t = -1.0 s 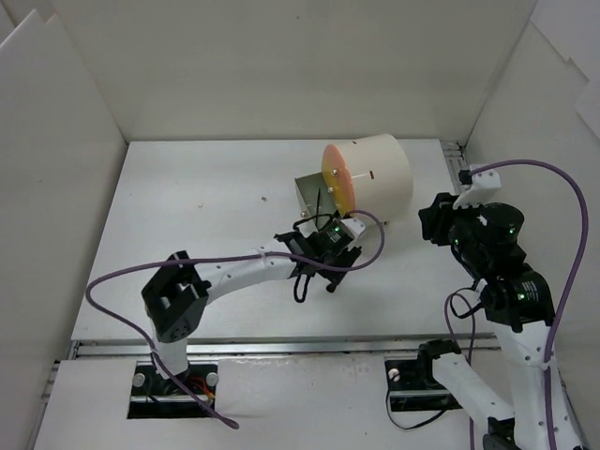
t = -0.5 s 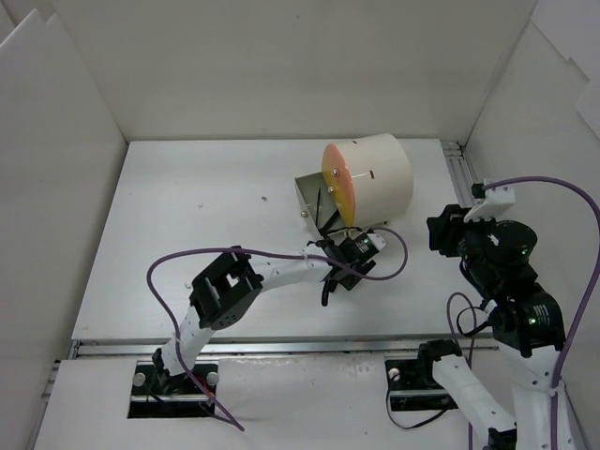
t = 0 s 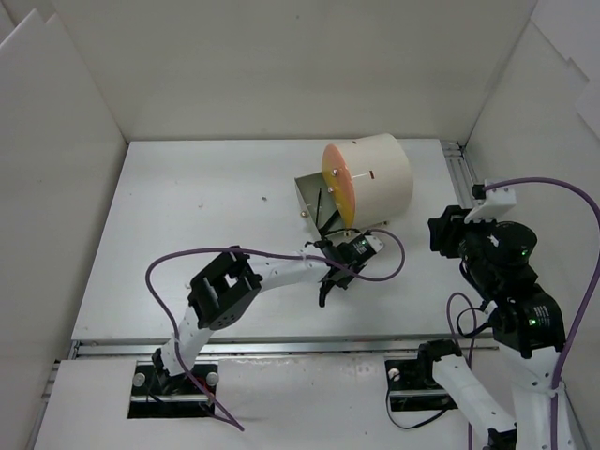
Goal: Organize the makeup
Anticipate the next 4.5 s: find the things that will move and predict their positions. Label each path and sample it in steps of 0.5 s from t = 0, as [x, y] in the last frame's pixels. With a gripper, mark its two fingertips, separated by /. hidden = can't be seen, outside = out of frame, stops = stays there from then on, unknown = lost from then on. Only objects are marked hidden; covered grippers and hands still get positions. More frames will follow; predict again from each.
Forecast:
black makeup brush: [344, 269] [322, 237] [319, 194] [326, 199] [331, 214] [331, 214] hidden hidden hidden hidden
gray-green organizer drawer: [320, 204] [320, 204] [320, 204] [320, 204] [320, 204] [324, 203] [338, 201] [350, 201] stops
robot's left gripper: [340, 275]/[341, 275] [319, 226]/[319, 226] [325, 202]/[326, 202] [322, 194]/[333, 190] [284, 191]/[296, 186] [295, 212]/[306, 209] [320, 204]/[331, 202] [332, 203]/[343, 201] [274, 166]/[293, 164] [143, 184]/[183, 176]
robot's right gripper: [430, 219]/[444, 219] [427, 217]/[440, 217] [426, 216]/[439, 215] [420, 212]/[434, 211] [401, 187]/[413, 186] [389, 165]/[399, 164] [383, 166]/[392, 166] [382, 167]/[392, 166] [391, 170]/[423, 168] [408, 210]/[445, 211]

